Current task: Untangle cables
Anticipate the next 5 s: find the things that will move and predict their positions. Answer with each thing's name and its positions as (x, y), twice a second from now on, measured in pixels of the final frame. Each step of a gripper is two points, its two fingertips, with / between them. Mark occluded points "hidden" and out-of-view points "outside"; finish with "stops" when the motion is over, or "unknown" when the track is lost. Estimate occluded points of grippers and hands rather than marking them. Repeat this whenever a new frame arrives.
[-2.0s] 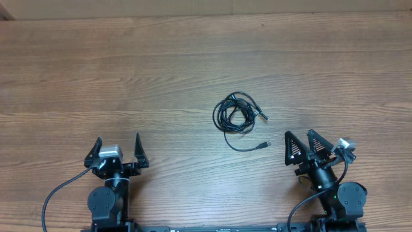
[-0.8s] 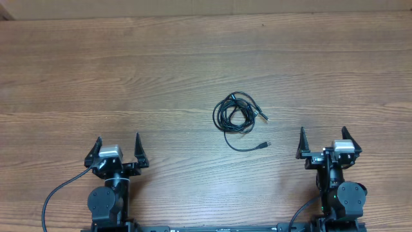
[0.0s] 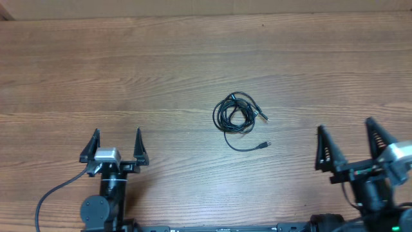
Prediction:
robot's left gripper: (99, 130)/(137, 130) (67, 111)/(118, 113) (98, 80)/(140, 88) (112, 79)/(152, 93) (64, 72)/(120, 83) (90, 101)/(136, 108) (97, 89)/(139, 94) (99, 84)/(139, 89) (99, 83)/(139, 88) (99, 81)/(139, 86) (100, 77)/(139, 82)
robot's right gripper: (321, 128)/(366, 120) (323, 75)/(368, 72) (311, 77)/(352, 74) (303, 84)/(342, 79) (291, 100)/(324, 105) (247, 116)/(277, 108) (237, 141)/(258, 122) (231, 140)/(249, 120) (237, 126)/(237, 126) (237, 124)/(237, 124) (238, 100)/(238, 100)

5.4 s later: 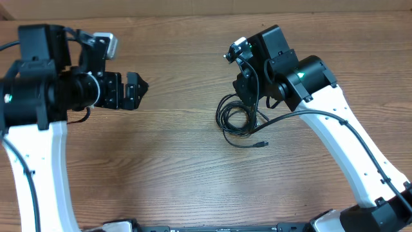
thin short black cable: (238, 124) (241, 121) (243, 119) (245, 118) (246, 119) (246, 120) (245, 120) (241, 116) (214, 112) (211, 110) (214, 111)
black cable with silver plug: (240, 114) (245, 111) (249, 107) (253, 106) (254, 110) (255, 114) (254, 115) (252, 116) (240, 115) (268, 104) (293, 99)
long black cable with black plug: (237, 117) (241, 114) (246, 111) (250, 111) (251, 115) (251, 118) (250, 120) (247, 122) (224, 122) (227, 121) (236, 122)
robot's left gripper: (111, 83)/(147, 87) (155, 103)/(179, 106) (200, 115)/(221, 126) (207, 106)/(229, 107) (213, 100)/(232, 98) (224, 107)/(241, 101) (236, 109)/(236, 108) (230, 106)/(231, 106) (189, 100)/(189, 100) (185, 102)/(185, 102) (185, 102)/(185, 102)
robot's right gripper: (242, 87)/(242, 87) (246, 85)/(246, 85) (259, 78)/(259, 78) (265, 81)/(265, 81) (262, 96)/(262, 96) (256, 99)/(256, 99) (255, 99)/(255, 99) (260, 101)/(260, 101) (268, 98)/(268, 98) (330, 72)/(330, 72) (400, 68)/(400, 68)

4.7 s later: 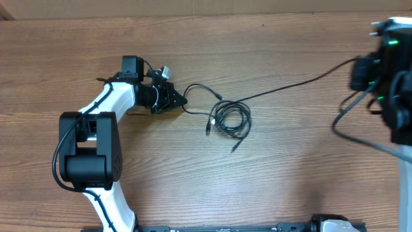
thin short black cable: (212, 110) (215, 112) (214, 113) (214, 113) (214, 111) (213, 110) (213, 110) (213, 110) (213, 110) (215, 109) (224, 104)
black cable with silver plug: (283, 98) (290, 108) (264, 140) (262, 140) (262, 140) (262, 140) (262, 140) (261, 141) (260, 141) (263, 134) (284, 119)
long black cable with black plug: (231, 120) (237, 122) (232, 122) (232, 122) (231, 122) (230, 122) (230, 122) (230, 122) (230, 122) (236, 122) (253, 114)
robot's right gripper: (374, 64)/(374, 64) (393, 67)/(396, 67) (347, 69)/(387, 77) (297, 84)/(332, 82) (271, 104)/(300, 97) (252, 123)/(276, 113) (254, 124)/(279, 114) (259, 123)/(283, 112) (269, 120)/(271, 119) (280, 116)/(280, 116) (328, 102)/(328, 102)

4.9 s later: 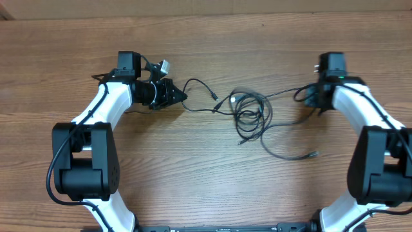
thin short black cable: (223, 105) (229, 102) (229, 103) (228, 104) (228, 104) (228, 104) (228, 104) (228, 104) (228, 105) (231, 105) (234, 106)
black cable with silver plug: (278, 121) (303, 117) (310, 119) (307, 121) (307, 121) (307, 121) (307, 121) (307, 121) (308, 121) (311, 121) (314, 122)
long black cable with black plug: (249, 116) (268, 108) (277, 107) (276, 107) (276, 107) (276, 107) (276, 107) (277, 107) (282, 108) (304, 112) (327, 115)
robot's right gripper: (317, 102)/(317, 102) (364, 113)/(364, 113) (370, 115)/(380, 122) (335, 98)/(363, 113) (279, 104)/(310, 103) (266, 116)/(293, 108) (271, 115)/(282, 111) (273, 115)/(273, 115) (290, 93)/(290, 93) (373, 56)/(373, 56) outside

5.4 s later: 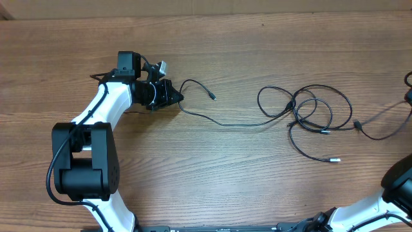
thin short black cable: (236, 107) (236, 107) (235, 107) (233, 107) (232, 107) (232, 105) (243, 103) (246, 109) (237, 112) (230, 112) (227, 112)
black cable with silver plug: (317, 122) (317, 122) (316, 122) (313, 121) (312, 120) (311, 112) (330, 88) (350, 102) (352, 107) (341, 114) (328, 123)
long black cable with black plug: (344, 119) (344, 120) (344, 120) (342, 118) (342, 118) (343, 114) (352, 114) (359, 119) (358, 121) (352, 122) (346, 123)
robot's left gripper: (182, 98)/(182, 98) (182, 97)/(182, 97) (182, 97)/(182, 97) (181, 98)/(181, 98) (180, 98)/(180, 98) (180, 99)/(180, 99) (180, 99)/(180, 99) (172, 101)/(172, 101) (158, 100)/(158, 100) (155, 92)/(155, 92) (155, 91)/(155, 91)
robot's right gripper: outside (345, 81)/(376, 90) (311, 105)/(343, 109) (310, 119)/(327, 123) (319, 119)/(319, 119) (326, 99)/(326, 99) (380, 39)/(380, 39) outside outside outside (401, 102)/(403, 103)

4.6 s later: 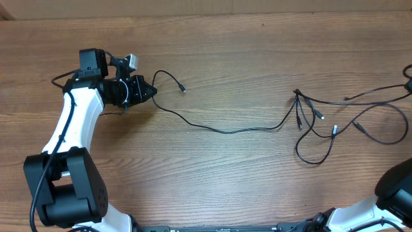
thin short black cable: (229, 111) (227, 112) (220, 111) (221, 111) (224, 111) (230, 111) (234, 108) (232, 108) (232, 105) (245, 52) (299, 51)
black cable with silver plug: (338, 116) (325, 124) (316, 129) stops
long black cable with black plug: (351, 122) (345, 123) (339, 122) stops
robot's left gripper: (155, 91)/(155, 91) (155, 91)/(155, 91) (153, 90)/(153, 90) (151, 90)/(152, 90) (159, 90)/(159, 90) (180, 84)/(180, 84) (189, 78)/(189, 78) (185, 79)/(186, 79) (186, 77)/(186, 77) (196, 28)/(196, 28) (244, 31)/(244, 31)
robot's right gripper: outside (392, 96)/(407, 107) (355, 76)/(385, 90) (284, 93)/(314, 93) (278, 116)/(293, 116) (278, 110)/(278, 110) (266, 112)/(292, 110) (276, 105)/(304, 97) (285, 107)/(285, 107) (299, 52)/(299, 52) (352, 45)/(352, 45)

